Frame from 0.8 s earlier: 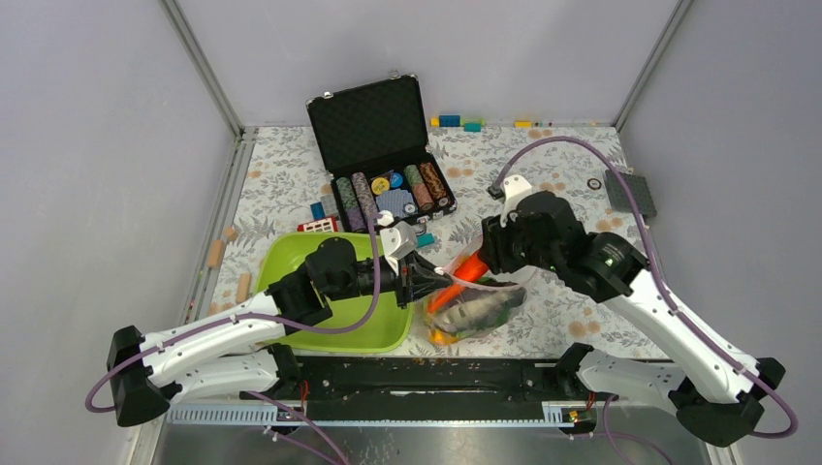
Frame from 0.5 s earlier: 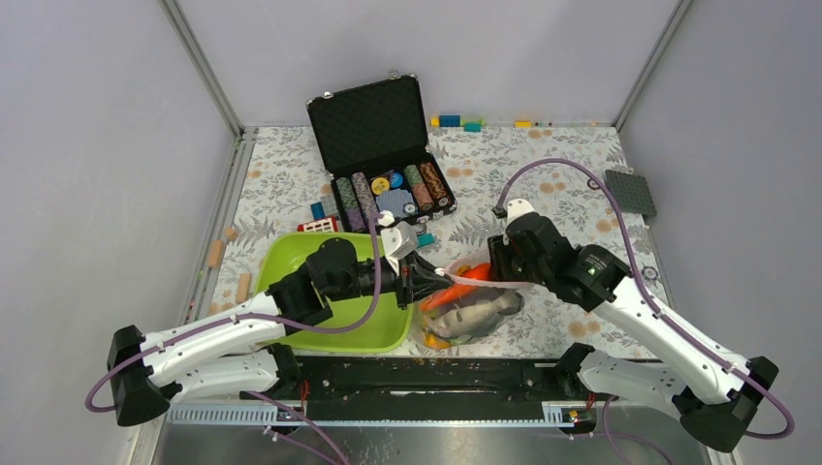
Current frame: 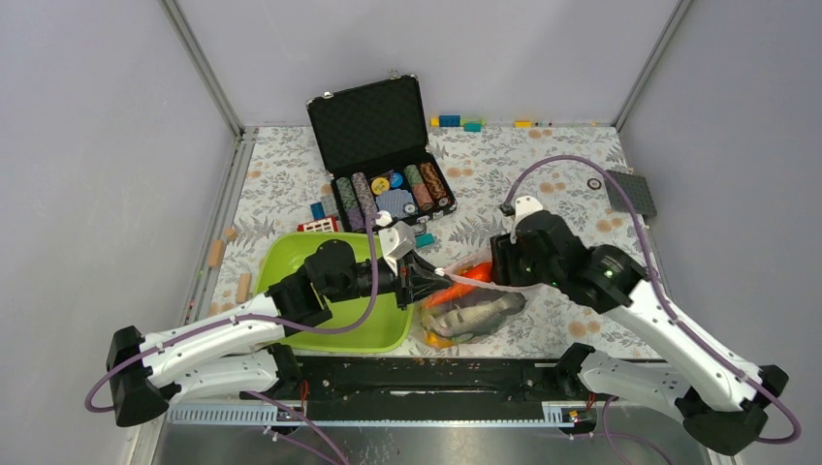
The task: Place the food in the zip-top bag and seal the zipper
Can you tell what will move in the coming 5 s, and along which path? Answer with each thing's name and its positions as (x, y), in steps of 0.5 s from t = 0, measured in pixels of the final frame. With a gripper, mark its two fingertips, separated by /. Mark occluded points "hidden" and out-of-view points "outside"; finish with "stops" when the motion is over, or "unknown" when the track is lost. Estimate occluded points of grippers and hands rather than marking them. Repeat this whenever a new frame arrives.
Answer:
gray toy fish: (475, 315) (475, 316) (476, 318) (476, 318) (476, 317) (478, 321) (478, 325) (477, 326) (477, 326) (467, 318) (462, 303)
robot's left gripper: (452, 278)/(453, 281) (452, 281)/(453, 283) (452, 286)/(452, 289) (451, 285)/(452, 288) (444, 273)/(451, 296) (436, 265)/(448, 302) (452, 285)/(452, 286) (451, 288)/(451, 289) (448, 285)/(448, 286) (430, 277)/(430, 278) (414, 259)/(414, 259)
robot's right gripper: (491, 274)/(510, 268) (476, 271)/(493, 247) (450, 287)/(450, 259) (457, 292)/(457, 262) (457, 280)/(457, 280) (459, 284)/(459, 284) (458, 287)/(459, 275) (443, 287)/(445, 266) (442, 280)/(442, 280) (462, 273)/(462, 273) (495, 261)/(495, 261)

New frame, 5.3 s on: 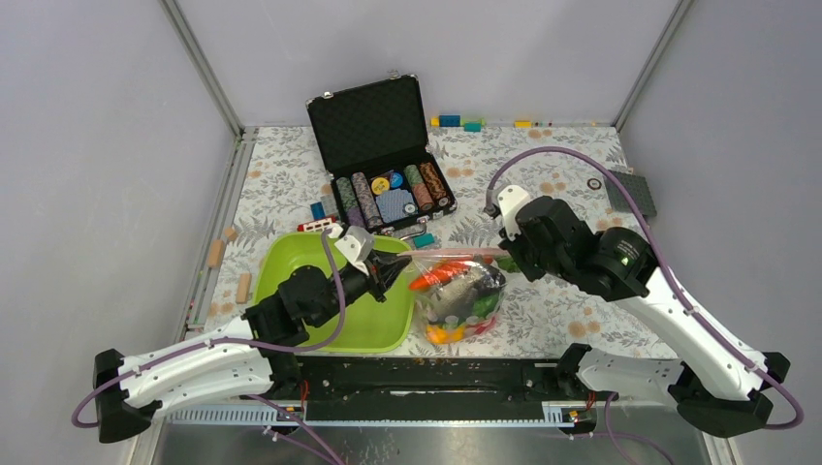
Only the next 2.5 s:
clear zip-top bag: (459, 294) (477, 275) (501, 257) (539, 259) (561, 263) (561, 263)
orange toy carrot: (444, 274) (468, 252) (501, 233) (559, 266) (593, 294) (593, 294)
gray toy fish: (460, 293) (480, 267) (506, 242) (551, 250) (578, 259) (578, 259)
yellow-orange toy food: (444, 333) (452, 310) (468, 289) (514, 261) (542, 241) (542, 241)
red round toy food: (479, 322) (488, 317) (503, 310) (528, 287) (539, 271) (539, 271)
green toy vegetable: (483, 304) (491, 291) (506, 277) (546, 274) (569, 274) (569, 274)
robot's left gripper: (408, 254)/(409, 254) (405, 251)/(405, 252) (389, 229)/(424, 252) (343, 236)/(383, 240) (317, 250)/(357, 244) (289, 257)/(325, 243)
robot's right gripper: (521, 254)/(521, 254) (547, 246)/(547, 246) (572, 235)/(572, 235) (633, 259)/(638, 260) (626, 257)/(666, 279) (583, 234)/(622, 253)

